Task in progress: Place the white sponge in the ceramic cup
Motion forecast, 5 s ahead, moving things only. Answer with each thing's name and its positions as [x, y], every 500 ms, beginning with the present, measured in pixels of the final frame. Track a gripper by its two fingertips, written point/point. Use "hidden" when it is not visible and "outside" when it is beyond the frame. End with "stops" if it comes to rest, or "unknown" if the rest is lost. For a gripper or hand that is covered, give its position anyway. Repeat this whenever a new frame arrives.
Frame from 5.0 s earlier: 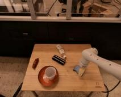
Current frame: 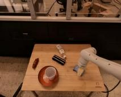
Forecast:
robot gripper: [79, 76]/[79, 68] [79, 76]/[79, 68] [78, 76]/[79, 68] [78, 76]/[79, 68] [78, 76]/[79, 68] [78, 75]/[79, 68] [78, 75]/[79, 68] [78, 74]/[79, 68] [78, 73]/[80, 67] [78, 73]/[80, 68] [79, 75]/[81, 70]

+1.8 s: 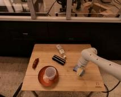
blue-gray sponge: [79, 71] [79, 71] [79, 71] [79, 71] [79, 71] [79, 71] [79, 71] [78, 70] [78, 70] [77, 70] [76, 70]
robot gripper: [78, 76]/[79, 68] [78, 75]/[79, 68] [78, 75]/[79, 68] [78, 75]/[79, 68] [78, 74]/[80, 67] [78, 73]/[80, 68] [79, 74]/[80, 69] [79, 75]/[80, 70] [78, 75]/[80, 70] [78, 75]/[79, 70] [77, 75]/[78, 70]

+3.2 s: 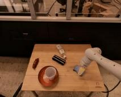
blue-gray sponge: [79, 71] [78, 70] [77, 70] [76, 70] [75, 70] [74, 70] [74, 69] [73, 69] [72, 69] [71, 69] [70, 69]
robot gripper: [79, 75]/[81, 70] [79, 75]/[80, 70] [78, 75]/[79, 70] [77, 75]/[79, 70] [77, 75]/[78, 70] [76, 75]/[77, 69] [76, 74]/[77, 69] [75, 74]/[76, 69] [74, 74]/[75, 69] [74, 74]/[75, 69] [73, 74]/[74, 68]

